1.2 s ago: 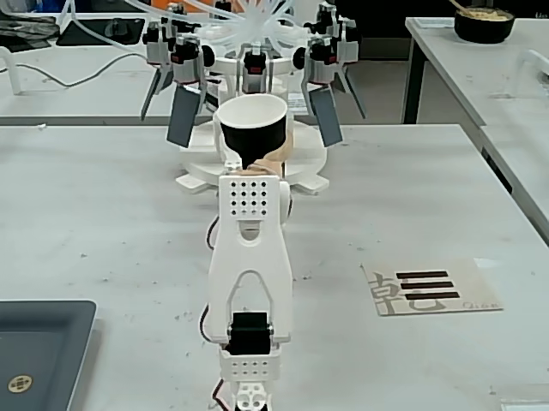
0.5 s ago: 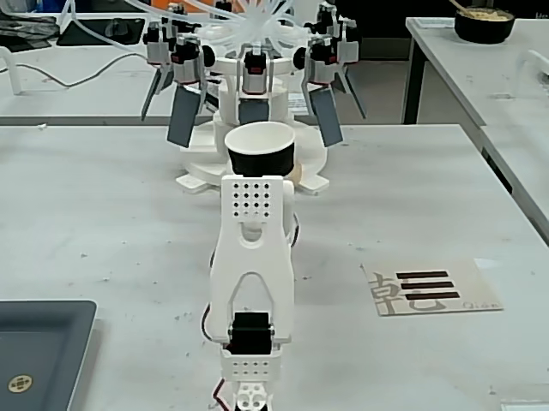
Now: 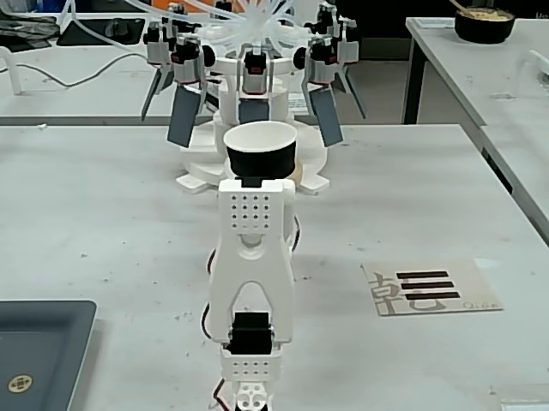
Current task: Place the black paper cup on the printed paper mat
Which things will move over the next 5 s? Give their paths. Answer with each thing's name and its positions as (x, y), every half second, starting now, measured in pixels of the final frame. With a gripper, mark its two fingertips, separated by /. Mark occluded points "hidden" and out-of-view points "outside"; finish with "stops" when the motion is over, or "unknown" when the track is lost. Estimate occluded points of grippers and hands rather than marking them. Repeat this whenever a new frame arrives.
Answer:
black paper cup: (260, 164) (261, 178) (269, 185) (295, 185) (346, 198) (391, 204) (422, 214) (428, 228) (430, 237) (432, 239) (433, 241)
gripper: (269, 173)/(264, 172) (268, 188)/(263, 187) (268, 204)/(262, 203) (299, 203)/(294, 202) (354, 206)/(349, 204) (404, 208)/(399, 206) (429, 216)/(423, 213) (433, 228)/(427, 225) (436, 240)/(430, 237) (439, 244)/(411, 228) (455, 259)/(398, 224)

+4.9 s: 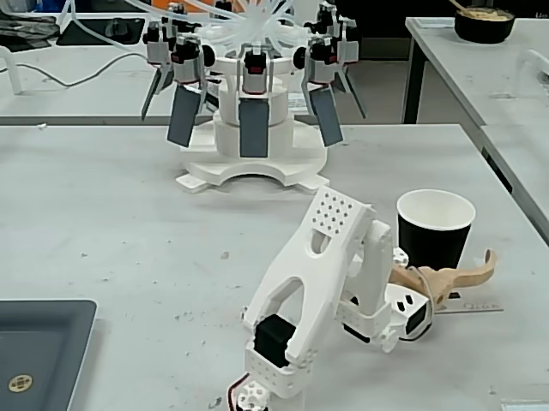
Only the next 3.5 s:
gripper: (455, 258)/(401, 224) (444, 251)/(382, 213) (424, 227)/(371, 199) (368, 197)/(325, 182) (293, 185)/(258, 180) (272, 164)/(240, 162) (271, 145)/(245, 143) (271, 140)/(252, 139)

